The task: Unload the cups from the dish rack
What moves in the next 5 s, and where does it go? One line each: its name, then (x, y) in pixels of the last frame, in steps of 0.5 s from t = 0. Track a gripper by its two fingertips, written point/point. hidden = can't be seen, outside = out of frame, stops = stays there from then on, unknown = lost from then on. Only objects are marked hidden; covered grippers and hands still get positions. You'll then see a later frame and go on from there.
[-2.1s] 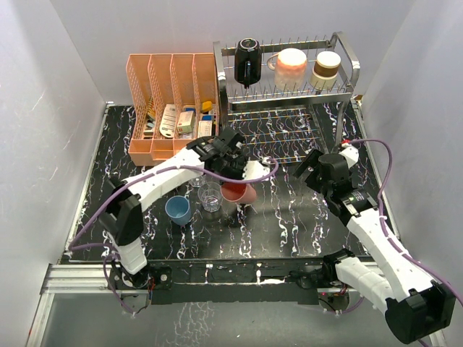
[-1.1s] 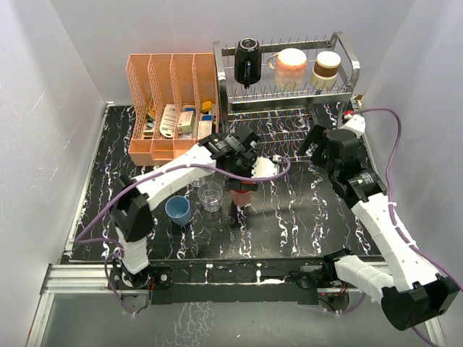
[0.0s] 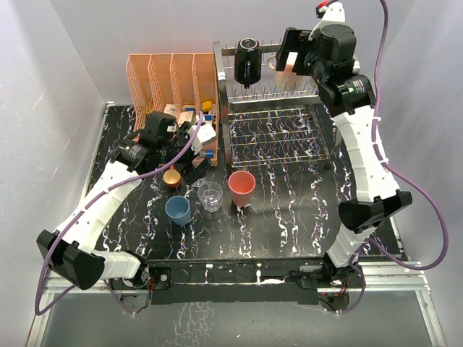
peach and cream mug: (289, 69) (283, 67) (283, 64) (282, 60) (281, 58) (280, 55) (282, 57) (282, 61) (281, 61) (280, 59) (280, 52)
robot's left gripper: (194, 150)/(207, 174) (195, 150)/(208, 174) (194, 149)/(208, 173) (195, 149)/(208, 174) (194, 148)/(207, 173) (194, 148)/(207, 173) (196, 139)/(210, 165) stops
robot's right gripper: (278, 54)/(308, 56) (277, 64)/(307, 64) (272, 65)/(301, 64) (271, 61)/(298, 59) (268, 63)/(294, 60) (269, 60)/(294, 58) (296, 30)/(304, 29) (280, 49)/(299, 48) (277, 64)/(297, 63) (277, 66)/(289, 66) (282, 67)/(286, 67)

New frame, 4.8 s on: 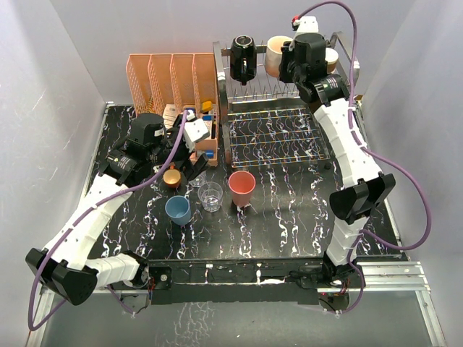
peach and cream mug: (279, 56) (283, 43) (294, 26) (313, 66) (301, 136) (288, 171) (268, 182) stops
robot's left gripper: (197, 140)/(211, 165) (197, 139)/(211, 165) (196, 138)/(210, 164) (196, 140)/(211, 165) (196, 141)/(212, 164) (190, 147)/(208, 167) (189, 148)/(207, 167) (188, 147)/(206, 166) (187, 144)/(206, 164) stops
robot's right gripper: (282, 67)/(286, 67) (284, 57)/(288, 57) (294, 43)/(299, 43) (314, 84)/(318, 83) (306, 149)/(310, 149) (291, 183)/(295, 183) (270, 191)/(273, 191) (271, 189)/(275, 189) (265, 192)/(284, 192) (266, 129)/(296, 131) (298, 50)/(330, 58)

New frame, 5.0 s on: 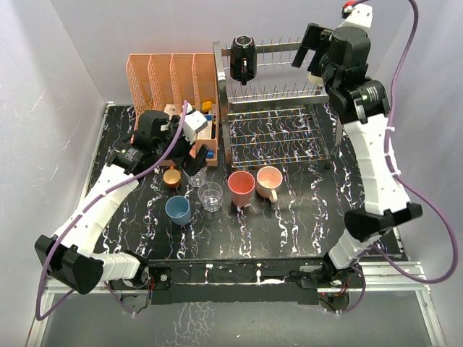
cream steel tumbler with brown band: (323, 67) (323, 67) (323, 67) (322, 65) (316, 73) (306, 97) (292, 126) (256, 173) (233, 179) (227, 182) (224, 198)
robot's left gripper: (189, 143)/(207, 163) (188, 143)/(207, 163) (188, 144)/(206, 164) (188, 145)/(206, 164) (188, 145)/(206, 165) (190, 138)/(208, 159) (197, 138)/(212, 163) (218, 164)/(223, 194) (217, 163)/(222, 184) (216, 170)/(217, 173) (217, 186)/(218, 189)
robot's right gripper: (298, 51)/(330, 59) (310, 54)/(340, 61) (311, 59)/(341, 65) (314, 57)/(335, 61) (309, 51)/(331, 54) (319, 40)/(343, 43) (288, 117)/(301, 121) (250, 164)/(257, 175) (229, 167)/(233, 180) (226, 168)/(227, 184) (268, 156)/(280, 173)

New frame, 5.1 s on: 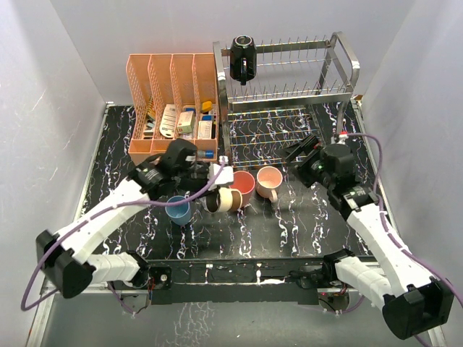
cream steel tumbler with brown band: (224, 200) (219, 226) stops
black mug: (243, 59) (243, 59) (243, 59) (243, 59) (243, 59) (243, 59) (243, 59) (244, 56) (250, 52) (266, 35) (292, 59)
robot's left gripper: (219, 190)/(219, 193) (217, 214)/(217, 217) (220, 214)/(219, 218) (233, 194)/(231, 207) (191, 150)/(201, 167) (186, 156)/(197, 171) (185, 154)/(197, 171) (185, 155)/(197, 171) (190, 155)/(201, 171) (194, 149)/(206, 166) (202, 136)/(214, 155)
robot's right gripper: (276, 152)/(290, 169) (293, 141)/(313, 155) (295, 139)/(316, 152) (298, 118)/(321, 130) (258, 52)/(286, 56) (237, 71)/(264, 68) (241, 70)/(256, 67) (247, 65)/(252, 65) (253, 62)/(258, 62) (269, 46)/(274, 45) (296, 72)/(301, 72)

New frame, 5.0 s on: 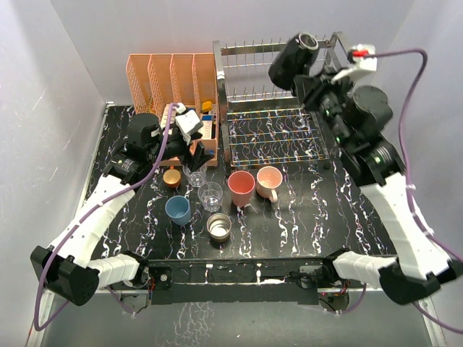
black mug: (294, 61) (284, 130) (272, 179) (267, 182) (262, 187) (256, 200) (250, 215) (257, 216) stops
robot's left gripper: (202, 136)/(214, 154) (227, 151)/(233, 175) (246, 168)/(246, 193) (254, 170)/(254, 190) (258, 178)/(258, 185) (258, 185)/(258, 187) (253, 205)/(252, 207) (255, 203)/(254, 209) (256, 177)/(254, 202) (155, 139)/(176, 154) (135, 172)/(160, 175)
robot's right gripper: (297, 76)/(302, 76) (294, 158)/(298, 159) (278, 183)/(280, 185) (274, 186)/(275, 189) (271, 190)/(271, 194) (271, 190)/(274, 208) (287, 203)/(306, 219) (300, 211)/(320, 227) (300, 205)/(321, 221) (304, 172)/(328, 186) (330, 180)/(351, 197)

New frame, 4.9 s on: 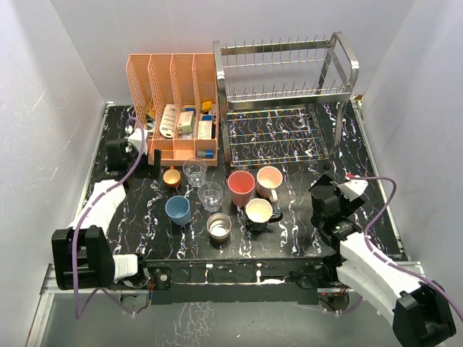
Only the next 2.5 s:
robot's left gripper: (136, 164)/(161, 168) (133, 174)/(157, 173) (137, 184)/(160, 183) (136, 176)/(159, 175) stops
robot's right gripper: (325, 181)/(347, 197) (335, 180)/(355, 197) (327, 175)/(349, 188) (313, 169)/(337, 176) (306, 168)/(329, 171) (305, 167)/(329, 169)

